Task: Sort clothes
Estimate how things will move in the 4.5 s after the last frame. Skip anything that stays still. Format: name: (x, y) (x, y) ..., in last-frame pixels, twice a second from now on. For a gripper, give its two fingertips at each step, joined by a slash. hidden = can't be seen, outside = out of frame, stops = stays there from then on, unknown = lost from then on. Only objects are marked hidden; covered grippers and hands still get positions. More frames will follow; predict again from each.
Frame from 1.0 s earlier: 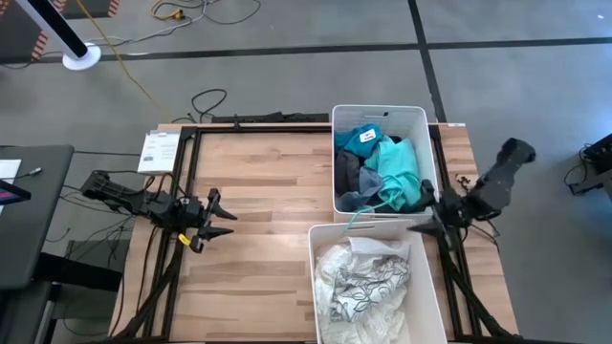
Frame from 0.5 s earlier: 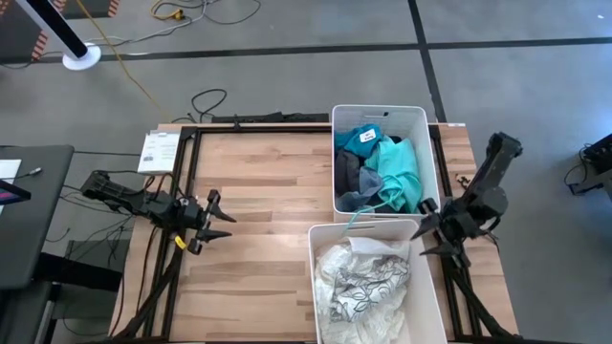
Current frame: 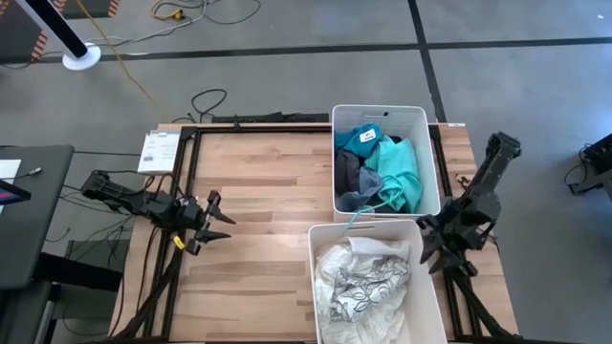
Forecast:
robot's right gripper: (431, 275)/(422, 264) (429, 278)/(423, 270) (417, 267)/(412, 260) stops

